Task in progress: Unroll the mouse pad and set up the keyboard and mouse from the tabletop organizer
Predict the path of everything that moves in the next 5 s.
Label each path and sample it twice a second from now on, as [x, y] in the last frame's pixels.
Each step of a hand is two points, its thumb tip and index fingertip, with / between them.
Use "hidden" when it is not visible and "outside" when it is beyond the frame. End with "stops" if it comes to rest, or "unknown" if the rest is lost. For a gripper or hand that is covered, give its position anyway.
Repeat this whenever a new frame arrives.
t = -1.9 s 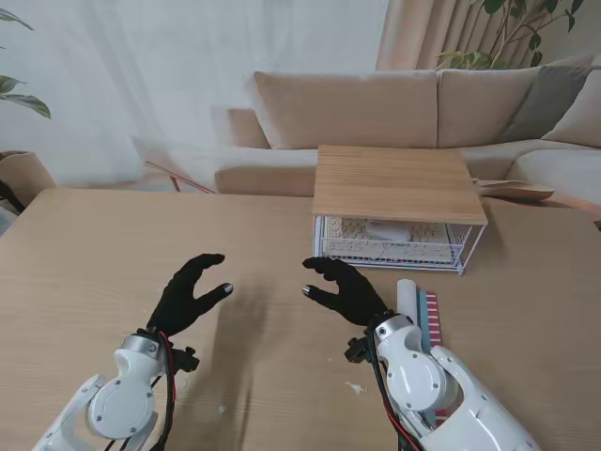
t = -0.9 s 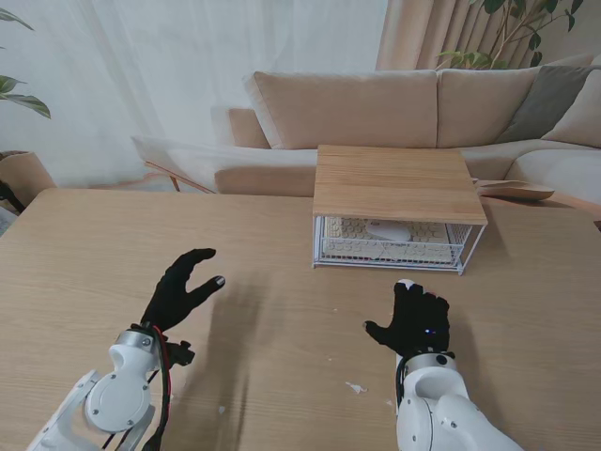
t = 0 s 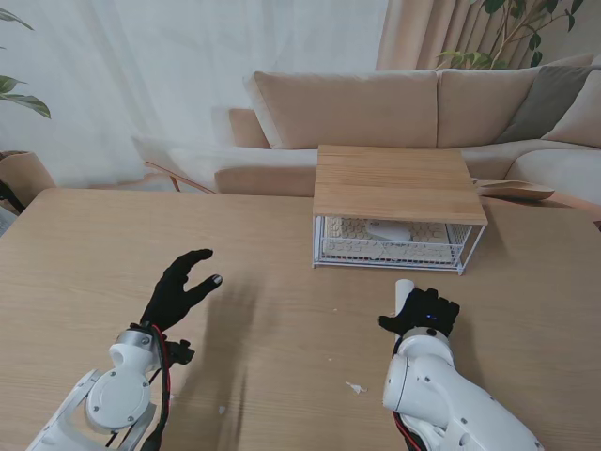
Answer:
blue striped mouse pad: [420, 349] [420, 349] [425, 347] [430, 346] [431, 341] [404, 322] [356, 311] [327, 309] [311, 310] [299, 311] [292, 317]
left robot hand: [220, 279]/[211, 253] [219, 278]/[209, 253] [220, 278]/[210, 253] [221, 279]/[211, 254] [222, 280]/[213, 255] [227, 286]/[221, 263] [244, 290]/[242, 277] [273, 276]/[266, 263] [279, 262]/[260, 247] [270, 253]/[257, 244] [265, 255]/[254, 249]
right robot hand: [380, 320]/[415, 290] [385, 325]/[417, 295] [391, 326]/[418, 295] [396, 327]/[419, 294] [399, 324]/[418, 291] [378, 303]/[399, 272] [330, 288]/[349, 256] [304, 289]/[319, 254] [285, 297]/[294, 261] [276, 301]/[280, 265] [269, 309]/[271, 270]

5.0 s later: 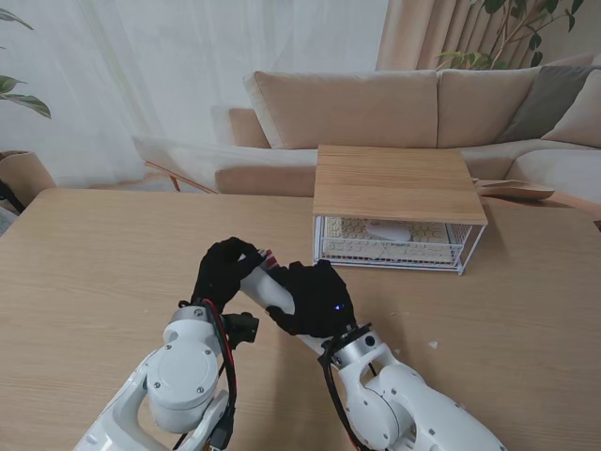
blue striped mouse pad: [292, 317] [285, 322] [275, 339] [272, 332] [289, 339] [307, 348] [313, 360] [315, 365] [320, 369] [322, 358] [327, 344]
left robot hand: [265, 255]/[254, 249] [258, 254]/[251, 249] [263, 257]/[259, 247] [266, 256]/[262, 247] [280, 261]/[276, 252] [295, 267]/[291, 256] [307, 286]/[307, 275] [309, 304]/[316, 288] [297, 336]/[307, 323] [283, 329]/[293, 318] [283, 309]/[294, 298]
right robot hand: [269, 309]/[271, 270] [291, 294]/[300, 260] [324, 274]/[332, 246] [278, 297]/[284, 275] [291, 301]/[298, 279] [306, 305]/[315, 284] [321, 314]/[331, 293] [334, 319]/[347, 299] [342, 316]/[356, 297] [354, 311]/[366, 292] [363, 302]/[375, 285]

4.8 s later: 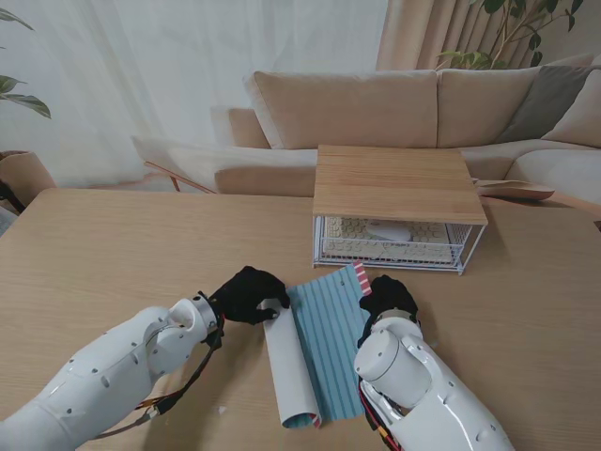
blue striped mouse pad: [324, 347] [328, 344] [327, 346] [318, 346] [311, 347] [292, 349] [297, 348] [329, 345] [381, 341] [425, 339] [440, 339]
left robot hand: [276, 315]/[287, 304] [293, 314]/[304, 303] [306, 338]/[318, 327] [263, 331]/[273, 318] [248, 310]/[259, 295] [276, 328]/[288, 311] [234, 327]/[241, 306] [228, 290]/[226, 261] [232, 285]/[226, 257] stops
right robot hand: [362, 303]/[374, 285] [363, 302]/[377, 285] [363, 303]/[377, 286] [365, 305]/[379, 287] [363, 305]/[378, 287] [364, 306]/[379, 287] [371, 307]/[386, 287] [404, 311]/[420, 288] [453, 316]/[469, 287] [489, 319]/[503, 281] [502, 321]/[516, 283]

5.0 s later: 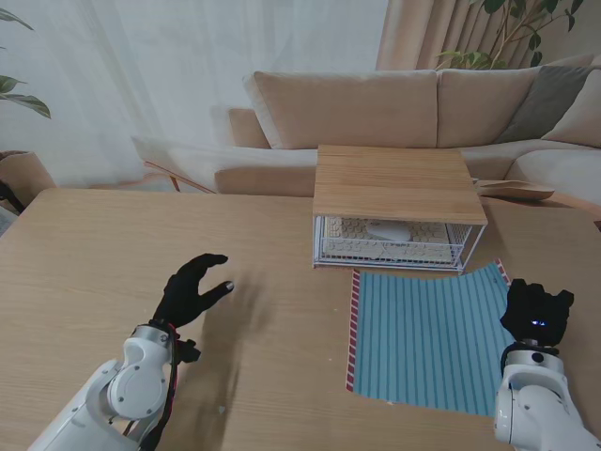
blue striped mouse pad: [440, 339] [448, 340] [451, 341] stops
white wire drawer: [390, 222] [390, 222] [390, 222] [390, 222] [390, 222] [390, 222] [390, 222] [390, 222] [390, 225] [390, 229] [391, 235]
white wired mouse: [389, 231] [389, 231] [389, 231] [389, 231] [389, 231] hidden hidden hidden hidden [389, 240] [389, 245]
left robot hand: [232, 285]/[226, 258] [231, 285]/[225, 259] [231, 285]/[225, 259] [230, 285]/[224, 257] [227, 280]/[220, 253] [220, 273]/[211, 247] stops
right robot hand: [502, 321]/[516, 283] [504, 320]/[517, 277] [479, 301]/[492, 257] [421, 303]/[424, 253] [366, 286]/[364, 241] [362, 268]/[363, 228] [362, 263]/[363, 229] [361, 258]/[363, 231] [365, 258]/[363, 235] [365, 261]/[361, 240] [365, 267]/[361, 248]

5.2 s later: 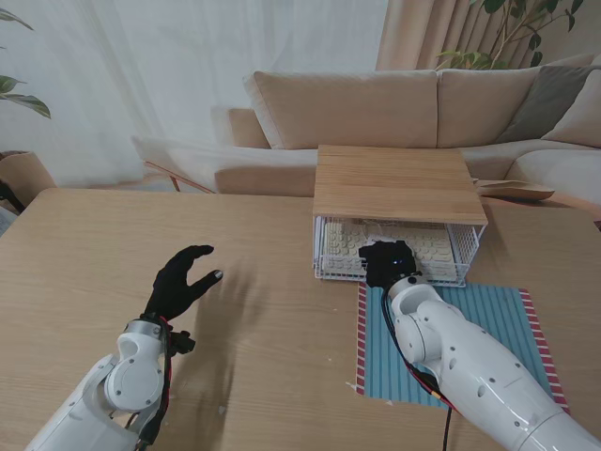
white wire drawer: [392, 237] [392, 242] [393, 247] [393, 252] [395, 259] [397, 263] [398, 267] [399, 270] [397, 274] stops
cream keyboard: [390, 252] [390, 258] [390, 263] [390, 269] [391, 276] [393, 281] [395, 285] [395, 288] [392, 293] stops
white wired mouse: [390, 247] [390, 253] [390, 259] [390, 265] [391, 272] [393, 278] [395, 283] [395, 287] [392, 293] stops
right robot hand: [365, 270]/[362, 251] [365, 276]/[360, 258] [365, 282]/[360, 265] [365, 289]/[360, 273] [365, 297]/[360, 280] [367, 304]/[362, 287] [369, 310]/[364, 293] [370, 314]/[364, 298] [365, 318]/[360, 301] [371, 311]/[364, 283] [379, 299]/[374, 262]

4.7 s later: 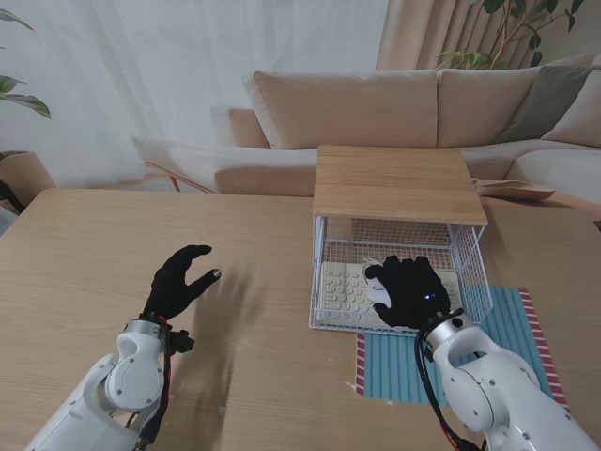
white wired mouse: [391, 294] [392, 296] [391, 292] [391, 291] [399, 290] [411, 289] [414, 289] [414, 289] stops
right robot hand: [376, 306]/[367, 272] [382, 293]/[379, 254] [379, 301]/[377, 264] [379, 304]/[377, 267] [386, 305]/[378, 268] [394, 302]/[378, 267] [393, 302]/[385, 260] [393, 302]/[400, 255] [393, 304]/[409, 259] [396, 308]/[414, 268] [406, 308]/[412, 267]

